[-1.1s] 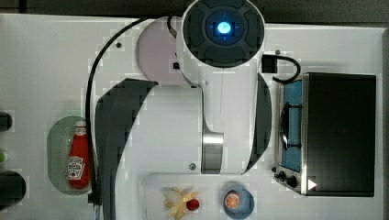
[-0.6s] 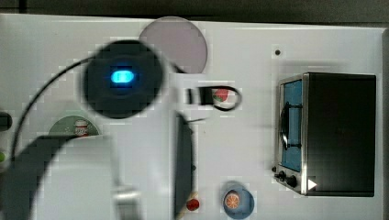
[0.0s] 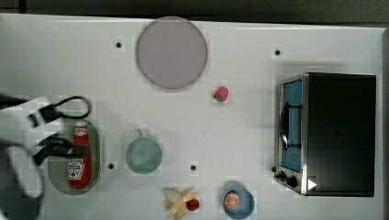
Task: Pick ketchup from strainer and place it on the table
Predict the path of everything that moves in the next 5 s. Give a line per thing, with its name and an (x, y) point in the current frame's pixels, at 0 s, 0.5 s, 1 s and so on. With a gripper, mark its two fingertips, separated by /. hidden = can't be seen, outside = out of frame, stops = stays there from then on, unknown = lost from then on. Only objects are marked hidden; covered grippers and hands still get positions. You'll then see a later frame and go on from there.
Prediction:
red ketchup bottle: (79, 158) (79, 158) (79, 158) (79, 158) (79, 156) (78, 155) (72, 152) (82, 123) hidden hidden hidden
gripper: (82, 147)/(45, 138) (50, 162)/(14, 161) (74, 159)/(43, 159) (85, 165)/(57, 163) (94, 160)/(69, 156) (84, 157)/(65, 154) (80, 159)/(60, 156) (72, 133)/(48, 128) (174, 101)/(153, 94) (224, 125)/(206, 115) (217, 134)/(200, 125)

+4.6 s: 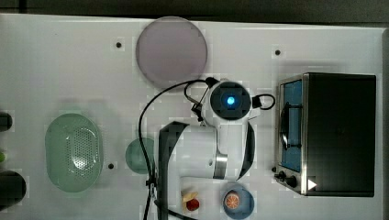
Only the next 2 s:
gripper: (224, 126)/(206, 117) (214, 135)/(197, 126) (212, 135)/(188, 124) (217, 110)/(188, 90) (218, 105)/(184, 74)

